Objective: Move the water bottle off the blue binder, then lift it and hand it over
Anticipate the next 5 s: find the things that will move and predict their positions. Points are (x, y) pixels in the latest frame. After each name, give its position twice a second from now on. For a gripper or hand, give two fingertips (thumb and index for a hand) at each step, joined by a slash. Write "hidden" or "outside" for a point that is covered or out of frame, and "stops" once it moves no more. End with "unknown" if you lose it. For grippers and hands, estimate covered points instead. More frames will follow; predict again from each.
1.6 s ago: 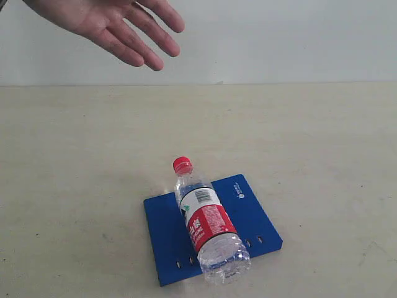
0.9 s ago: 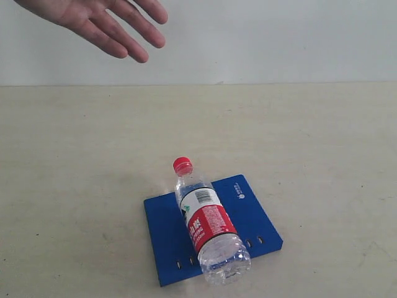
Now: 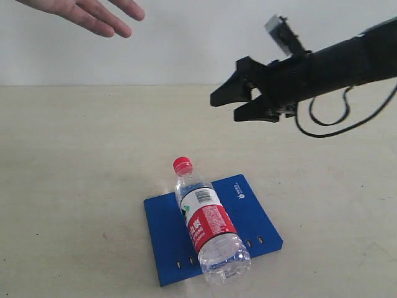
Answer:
clear water bottle with red label: (209, 223) (216, 225) (223, 228) (262, 186) (335, 119) (372, 117) (381, 124) (383, 132) (383, 136) stops
right gripper: (212, 101)/(234, 116) (196, 134)/(218, 142) (181, 168)/(201, 169) (213, 137)/(228, 140) (298, 58)/(306, 69) (335, 52)/(348, 59) (339, 45)/(355, 54) (231, 79)/(241, 86) (236, 132)/(255, 134) (249, 185)/(265, 194) (262, 193)/(276, 209)
human hand: (133, 0)/(146, 0) (132, 0)/(145, 0) (131, 0)/(143, 0) (133, 0)/(145, 0) (139, 0)/(151, 0) (145, 0)/(157, 0) (149, 0)/(161, 2) (143, 0)/(154, 4) (129, 0)/(139, 4) (125, 0)/(133, 10) (128, 0)/(136, 16)

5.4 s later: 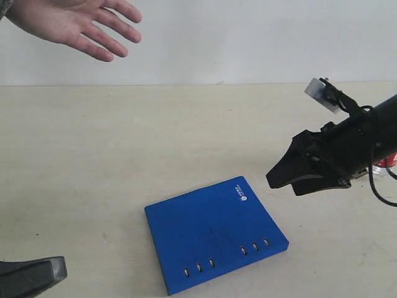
blue ring binder: (212, 232) (212, 232) (211, 232) (200, 231) (170, 227) (153, 221) (140, 220) (161, 201) (213, 166) (209, 160) (199, 162)
left gripper: (65, 263)/(65, 274) (110, 260)/(106, 271) (145, 233)/(133, 246) (153, 226)/(141, 238) (156, 222)/(146, 235) (160, 219)/(150, 231) (164, 215)/(154, 228) (164, 214)/(153, 227) (164, 211)/(145, 225) (177, 192)/(157, 208) (191, 185)/(171, 203)
right gripper: (269, 182)/(296, 191) (264, 187)/(291, 196) (259, 207)/(285, 216) (242, 217)/(265, 228) (219, 221)/(230, 230) (201, 211)/(214, 220) (180, 218)/(196, 222) (201, 201)/(214, 205) (245, 173)/(260, 179) (227, 166)/(238, 173) (205, 179)/(216, 185)
human hand: (130, 0)/(139, 18) (132, 0)/(140, 17) (134, 0)/(143, 18) (142, 0)/(151, 17) (137, 0)/(147, 16) (133, 0)/(141, 17) (130, 0)/(137, 19) (130, 0)/(138, 20) (130, 0)/(139, 18) (124, 0)/(132, 20) (123, 0)/(130, 21)

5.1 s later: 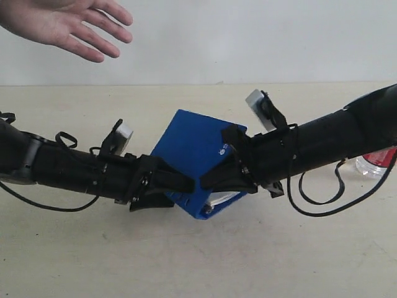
blue ring binder: (198, 163) (201, 149) (195, 148) (216, 161) (211, 177) (203, 199) (209, 205) (210, 204) (212, 196) (212, 188) (217, 191)
left gripper: (194, 185)/(174, 202) (196, 166)/(174, 184) (190, 174)/(174, 185) (189, 166)/(180, 172) (185, 190)/(175, 196) (180, 222)/(170, 229) (188, 230)/(177, 237) (188, 228)/(178, 234) (190, 218)/(180, 224) (195, 210)/(185, 216) (198, 212)/(188, 217)
right gripper: (202, 183)/(212, 188) (197, 191)/(206, 197) (210, 211)/(217, 218) (282, 297)/(301, 297) (304, 273)/(333, 256) (288, 201)/(322, 199) (247, 165)/(259, 182) (236, 175)/(259, 185) (233, 179)/(253, 185) (238, 177)/(255, 184) (263, 167)/(282, 174)
human hand: (123, 0)/(130, 21) (127, 0)/(135, 24) (125, 0)/(132, 24) (123, 0)/(130, 22) (124, 0)/(131, 23) (123, 0)/(130, 25) (127, 2)/(131, 34) (127, 5)/(130, 37) (131, 5)/(133, 37) (129, 2)/(132, 35) (129, 6)/(132, 38)

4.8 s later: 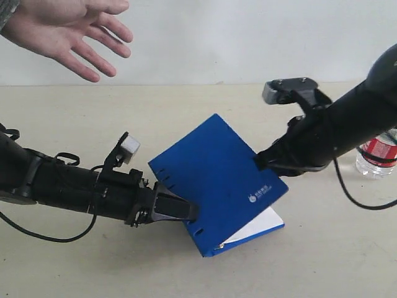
blue ring binder: (216, 188) (219, 196) (219, 196) (219, 196) (217, 196) (203, 188) (206, 179) (201, 196) (192, 219) (165, 187) (138, 135)
left gripper: (197, 212)/(187, 217) (198, 212)/(188, 217) (198, 212)/(188, 217) (198, 212)/(188, 217) (197, 212)/(187, 218) (202, 188)/(191, 194) (207, 179)/(195, 184) (202, 202)/(185, 211) (194, 232)/(172, 247) (172, 205)/(151, 227) (148, 152)/(134, 171)
right gripper: (256, 162)/(273, 172) (274, 173)/(297, 178) (259, 184)/(279, 192) (254, 184)/(273, 191) (259, 184)/(272, 190) (245, 197)/(253, 203) (242, 207)/(250, 213) (282, 191)/(294, 202) (332, 168)/(349, 185) outside outside
human hand: (127, 6)/(130, 38) (133, 7)/(135, 39) (131, 6)/(133, 38) (153, 0)/(157, 30) (172, 0)/(174, 39) (170, 0)/(174, 40) (168, 0)/(174, 42) (169, 2)/(174, 45) (170, 5)/(174, 48) (169, 9)/(172, 51) (145, 40)/(151, 40)

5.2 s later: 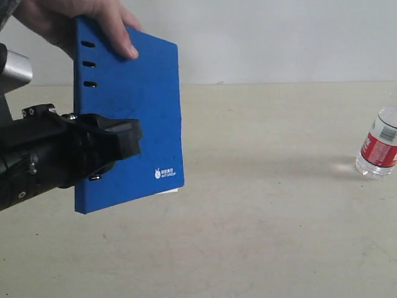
blue ring binder: (128, 116) (131, 88) (164, 48) (148, 47) (147, 56) (128, 81) (114, 118) (119, 133) (118, 127) (115, 117) (112, 107)
left gripper: (140, 132)/(128, 149) (143, 118)/(131, 141) (161, 146)/(141, 178) (124, 147)/(122, 206) outside outside outside outside outside outside outside
human hand: (133, 55)/(141, 34) (132, 26)/(137, 10) (151, 0)/(151, 0) (135, 0)/(133, 0) (140, 1)/(133, 0) (137, 12)/(129, 3) (118, 39)/(118, 20) (108, 54)/(103, 37) (99, 55)/(91, 37) (90, 52)/(80, 32) (82, 50)/(69, 27)

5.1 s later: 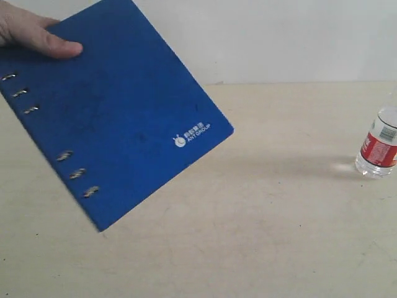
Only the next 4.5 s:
blue ring binder: (112, 106) (149, 55) (189, 53) (195, 40) (192, 43) (189, 47) (174, 56) (168, 62) (170, 69) (170, 76)
human hand: (80, 49)/(67, 26) (148, 2)/(135, 0) (185, 0)/(174, 0) (197, 0)/(186, 0) (196, 0)/(184, 0) (194, 0)/(182, 0) (182, 1)/(169, 0) (176, 1)/(164, 0) (179, 6)/(166, 0) (181, 12)/(167, 0)

